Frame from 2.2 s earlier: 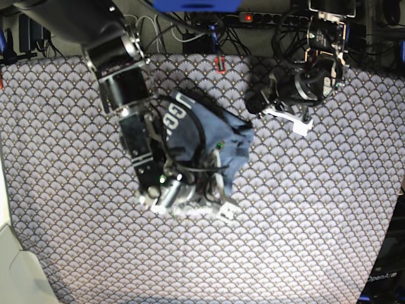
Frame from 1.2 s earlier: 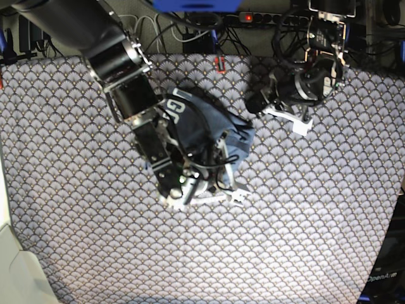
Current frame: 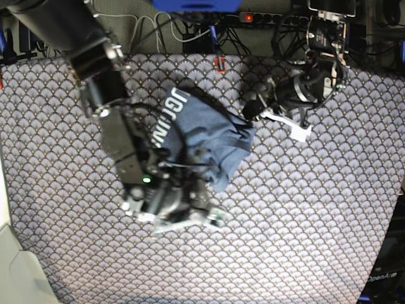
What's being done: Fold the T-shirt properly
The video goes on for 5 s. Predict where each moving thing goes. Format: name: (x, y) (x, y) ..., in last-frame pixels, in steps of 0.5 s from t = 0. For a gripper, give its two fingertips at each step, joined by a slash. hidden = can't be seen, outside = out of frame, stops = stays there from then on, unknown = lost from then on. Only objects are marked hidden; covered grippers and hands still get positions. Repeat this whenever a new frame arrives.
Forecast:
robot's left gripper: (245, 117)/(245, 117) (229, 123)/(229, 123) (221, 141)/(220, 141) (206, 162)/(206, 162) (228, 147)/(228, 147) (261, 124)/(261, 124) (275, 110)/(275, 110) (275, 111)/(275, 111) stops
robot's right gripper: (200, 191)/(194, 203) (158, 154)/(153, 163) (156, 131)/(152, 139) (168, 113)/(165, 119) (139, 134)/(136, 140) (159, 158)/(155, 165) (187, 164)/(179, 176) (210, 168)/(198, 184) (212, 170)/(201, 185) (203, 168)/(192, 182) (202, 163)/(191, 177)

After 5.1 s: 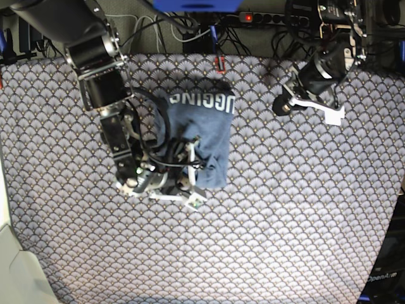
robot's left gripper: (275, 114)/(275, 114) (275, 114)/(275, 114) (275, 115)/(275, 115) (276, 115)/(275, 115) (275, 117)/(275, 117) (274, 117)/(274, 117) (274, 121)/(274, 121) (274, 120)/(274, 120) (274, 109)/(274, 109) (274, 108)/(274, 108) (274, 97)/(274, 97)
robot's right gripper: (201, 164)/(191, 176) (202, 175)/(201, 177) (214, 186)/(213, 189) (217, 183)/(215, 185) (221, 181)/(210, 193) (211, 197)/(197, 216) (179, 158)/(178, 159) (181, 145)/(180, 146) (178, 132)/(177, 133) (171, 162)/(170, 163) (169, 161)/(168, 162)

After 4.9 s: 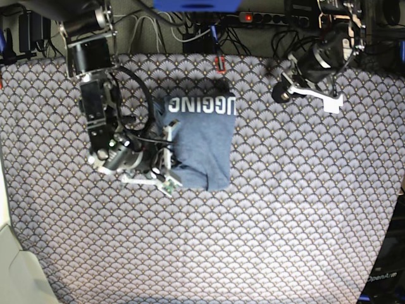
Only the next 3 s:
robot's left gripper: (274, 101)/(274, 101) (275, 84)/(274, 85) (263, 38)/(262, 38) outside outside outside (264, 4)/(264, 4)
robot's right gripper: (172, 159)/(171, 160) (141, 156)/(140, 158) (91, 82)/(90, 83) (75, 33)/(74, 34) outside outside (108, 12)/(107, 12)

